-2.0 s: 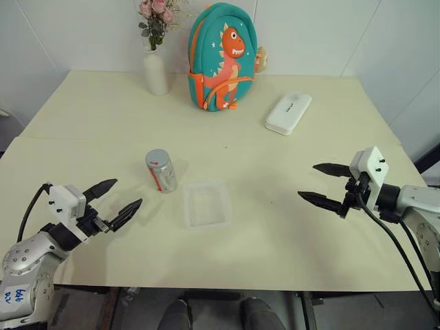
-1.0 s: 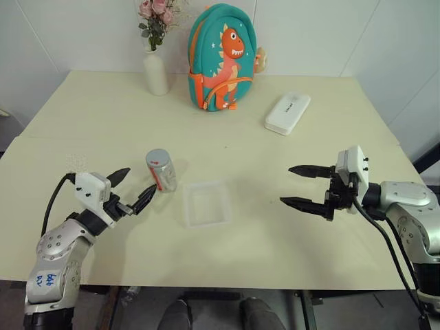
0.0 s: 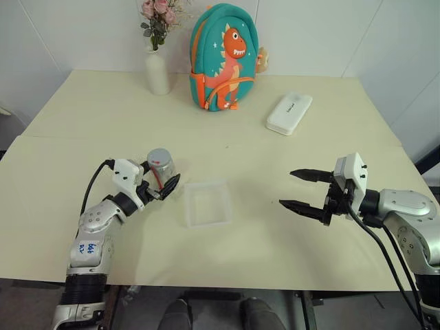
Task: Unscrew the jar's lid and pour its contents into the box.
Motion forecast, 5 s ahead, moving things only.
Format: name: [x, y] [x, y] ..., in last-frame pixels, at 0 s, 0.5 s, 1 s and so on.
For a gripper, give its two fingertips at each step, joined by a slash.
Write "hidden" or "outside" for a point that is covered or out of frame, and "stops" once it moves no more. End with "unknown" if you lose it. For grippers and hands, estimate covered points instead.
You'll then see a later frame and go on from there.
silver jar: [163, 173] [166, 171] [181, 166] [199, 160] [213, 159] [219, 161] [219, 163] [223, 172] [225, 181] stops
grey lid with red mark: [158, 159] [162, 157] [179, 151] [197, 143] [213, 141] [219, 143] [220, 145] [223, 154] [226, 163] stops
left gripper: [157, 159]/[180, 174] [160, 159]/[179, 171] [178, 155]/[190, 167] [198, 148]/[206, 163] [213, 147]/[219, 162] [217, 150]/[223, 166] [218, 151]/[223, 167] [222, 159]/[227, 177] [224, 166]/[230, 187] stops
right gripper: [290, 173]/[279, 201] [291, 171]/[279, 199] [277, 147]/[259, 173] [259, 118]/[233, 140] [240, 116]/[211, 136] [227, 125]/[201, 144] [219, 128]/[199, 144] [217, 136]/[202, 157] [214, 146]/[207, 171] [210, 145]/[203, 174] [203, 140]/[194, 173]

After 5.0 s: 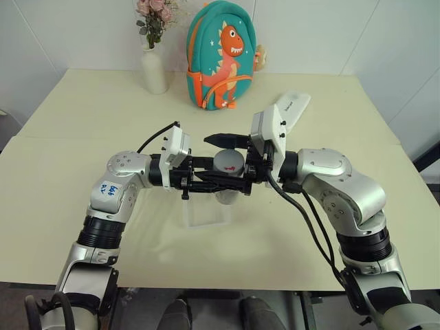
right gripper: [203, 140]/[194, 173] [208, 138]/[198, 171] [230, 133]/[219, 164] [221, 137]/[209, 166] [211, 140]/[198, 168] [211, 142]/[199, 170] [224, 145]/[213, 173] [239, 144]/[228, 174] [237, 141]/[225, 171] [223, 138]/[209, 167] [215, 138]/[202, 167]

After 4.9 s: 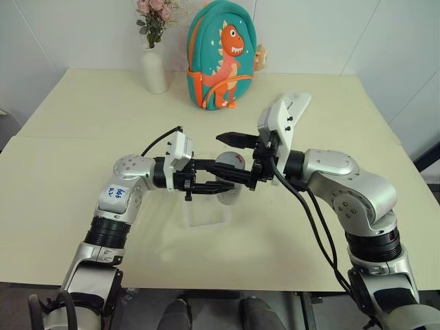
right gripper: [216, 137]/[203, 166] [211, 143]/[198, 170] [220, 145]/[207, 172] [235, 147]/[223, 176] [250, 146]/[237, 175] [225, 127]/[211, 154] [211, 138]/[198, 166] [212, 144]/[201, 170] [215, 144]/[203, 169] [224, 144]/[212, 170] [232, 145]/[220, 172]

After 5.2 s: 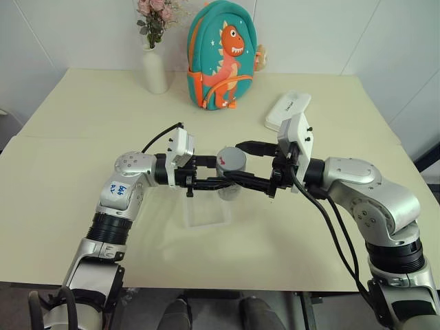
right gripper: [235, 146]/[223, 173] [244, 150]/[232, 178] [249, 153]/[236, 179] [251, 149]/[238, 175] [261, 148]/[247, 174] [256, 140]/[241, 166] [228, 139]/[213, 166] [225, 139]/[211, 166] [226, 140]/[212, 167] stops

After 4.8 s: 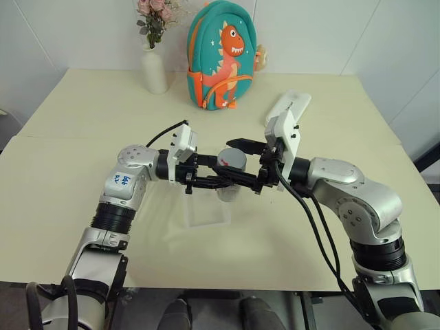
silver jar: [230, 177] [230, 176] [231, 173] [231, 169] [234, 180] [240, 175] [220, 129] [183, 120] [175, 121] [191, 144] [206, 152]
grey lid with red mark: [232, 160] [232, 159] [232, 155] [232, 150] [239, 118] [248, 92] [291, 142] [296, 190] [293, 208] stops
left gripper: [230, 162]/[234, 183] [230, 162]/[234, 182] [230, 159]/[235, 179] [231, 154]/[236, 175] [234, 166]/[238, 186] [241, 162]/[244, 181] [219, 116]/[226, 136] [181, 109]/[191, 127] [174, 110]/[183, 132] [196, 135]/[195, 153] [211, 149]/[215, 157]
right gripper: [226, 143]/[212, 168] [224, 144]/[212, 165] [222, 141]/[212, 162] [221, 137]/[212, 158] [227, 104]/[217, 127] [236, 77]/[224, 102] [285, 130]/[271, 147] [293, 181]/[278, 191] [301, 189]/[280, 204] [303, 183]/[284, 206] [296, 176]/[279, 200]

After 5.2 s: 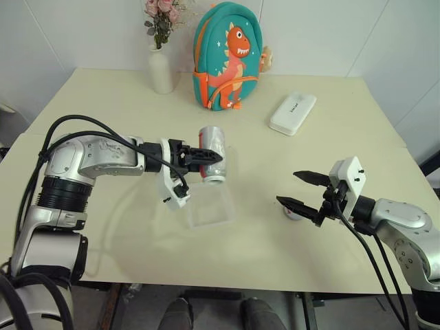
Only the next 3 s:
silver jar: [212, 155] [217, 166] [206, 136] [181, 137] [164, 153] [161, 162] [159, 162]
small brown pellet: hidden [212, 216] [203, 222] stops
left gripper: [217, 154]/[223, 159] [221, 172]/[225, 174] [210, 141]/[216, 141] [183, 135]/[191, 136] [161, 144]/[174, 153] [150, 155]/[169, 169] [139, 162]/[161, 179]
right gripper: [293, 173]/[276, 197] [291, 170]/[275, 194] [289, 168]/[273, 193] [290, 166]/[278, 193] [292, 164]/[283, 193] stops

